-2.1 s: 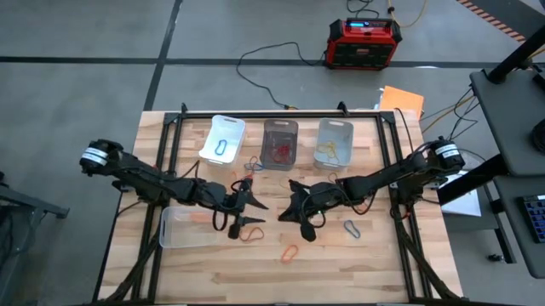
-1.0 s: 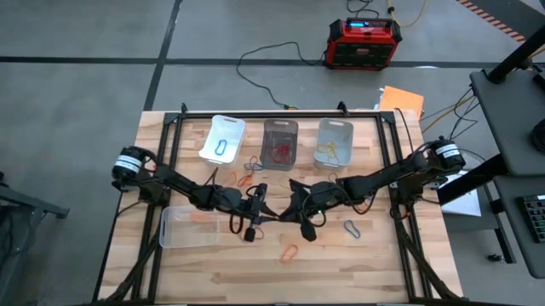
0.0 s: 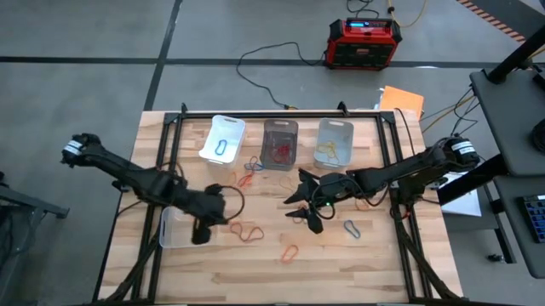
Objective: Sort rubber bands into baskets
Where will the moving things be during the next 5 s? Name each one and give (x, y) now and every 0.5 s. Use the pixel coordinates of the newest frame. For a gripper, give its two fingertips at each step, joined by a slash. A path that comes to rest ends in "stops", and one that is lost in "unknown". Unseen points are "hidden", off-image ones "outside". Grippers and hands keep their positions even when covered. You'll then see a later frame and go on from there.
robot's left gripper: (227, 224)/(227, 224) (183, 230)/(183, 230) (181, 230)/(181, 230) (181, 225)/(181, 230) (208, 218)/(208, 225) (232, 207)/(230, 214) (233, 201)/(232, 209) (231, 194)/(231, 201) stops
robot's right gripper: (285, 214)/(284, 204) (285, 213)/(284, 203) (285, 213)/(284, 203) (285, 214)/(284, 203) (286, 210)/(286, 201) (297, 197)/(301, 191) (296, 184)/(300, 179) (290, 189)/(294, 184) (291, 194)/(296, 186) stops

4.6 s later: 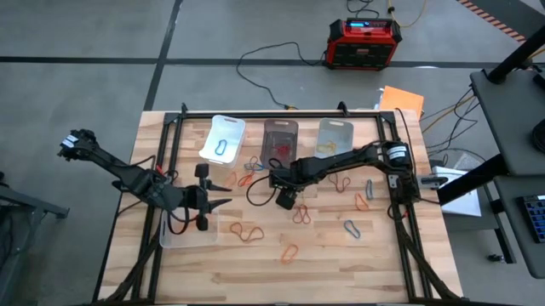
robot's right gripper: (287, 192)/(291, 183) (288, 194)/(292, 185) (292, 191)/(292, 190) (292, 193)/(292, 193) (290, 193)/(290, 193) (288, 189)/(288, 189) (303, 168)/(303, 168) (323, 141)/(323, 141) (341, 131)/(341, 131) stops

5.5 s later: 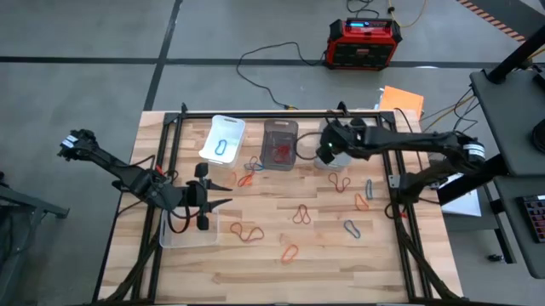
robot's left gripper: (232, 191)/(232, 198) (236, 195)/(237, 202) (244, 199)/(245, 206) (240, 198)/(242, 203) (233, 188)/(235, 193) (227, 187)/(229, 192) (228, 180)/(230, 185) stops
robot's right gripper: (329, 138)/(334, 134) (312, 166)/(315, 162) (305, 187)/(307, 182) stops

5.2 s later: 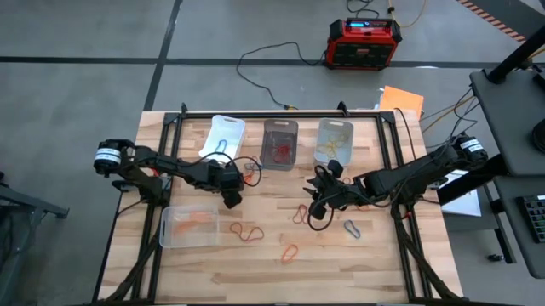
robot's left gripper: (227, 182)/(231, 188) (230, 187)/(230, 187) (233, 193)/(233, 193) (227, 208)/(227, 208) (193, 227)/(193, 227) (184, 232)/(184, 233) (187, 226)/(188, 233) (212, 218)/(211, 226) (219, 201)/(218, 209) stops
robot's right gripper: (304, 188)/(306, 182) (304, 188)/(306, 182) (303, 189)/(306, 183) (304, 190)/(306, 184) (304, 189)/(306, 184) (304, 189)/(306, 184) (303, 190)/(306, 183) (291, 201)/(293, 194) (269, 214)/(270, 207) (253, 232)/(253, 224) (251, 242)/(251, 232)

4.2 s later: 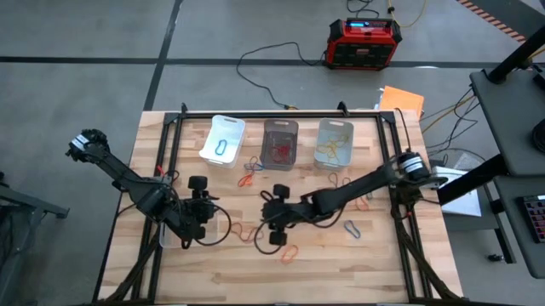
red rubber band: (247, 232) (247, 232) (247, 232) (247, 232) (247, 231) (248, 230) (250, 219) (260, 179) hidden hidden hidden
robot's left gripper: (219, 200)/(218, 208) (219, 200)/(219, 208) (220, 201)/(220, 209) (220, 202)/(220, 210) (221, 200)/(221, 208) (221, 200)/(221, 208) (220, 192)/(220, 201) (218, 186)/(219, 194) stops
robot's right gripper: (261, 220)/(262, 213) (252, 238)/(251, 230) (251, 243)/(250, 231) (249, 245)/(248, 233) (247, 240)/(247, 239) (245, 238)/(245, 238) (246, 224)/(246, 224) (257, 178)/(257, 178) (274, 139)/(274, 139) (281, 131)/(281, 131) (286, 124)/(286, 124)

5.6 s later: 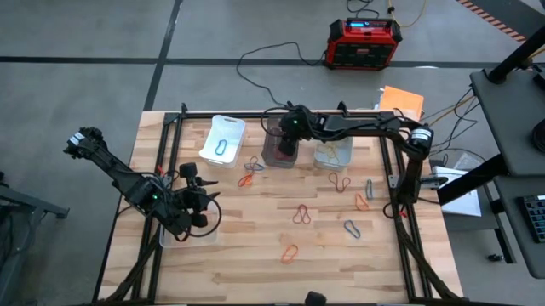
robot's left gripper: (218, 183)/(220, 192) (220, 188)/(221, 196) (225, 194)/(227, 202) (232, 209)/(232, 217) (239, 213)/(239, 222) (243, 216)/(243, 225) (245, 218)/(245, 227) (247, 226)/(247, 235) (249, 228)/(249, 237) (252, 222)/(253, 235) (252, 222)/(253, 235)
robot's right gripper: (279, 134)/(283, 127) (275, 162)/(277, 153) (289, 198)/(290, 189) (309, 214)/(310, 206) (303, 237)/(302, 229) (295, 250)/(294, 243) (292, 249)/(291, 245) (290, 242)/(290, 242) (270, 224)/(270, 224) (262, 221)/(262, 221) (257, 218)/(257, 218)

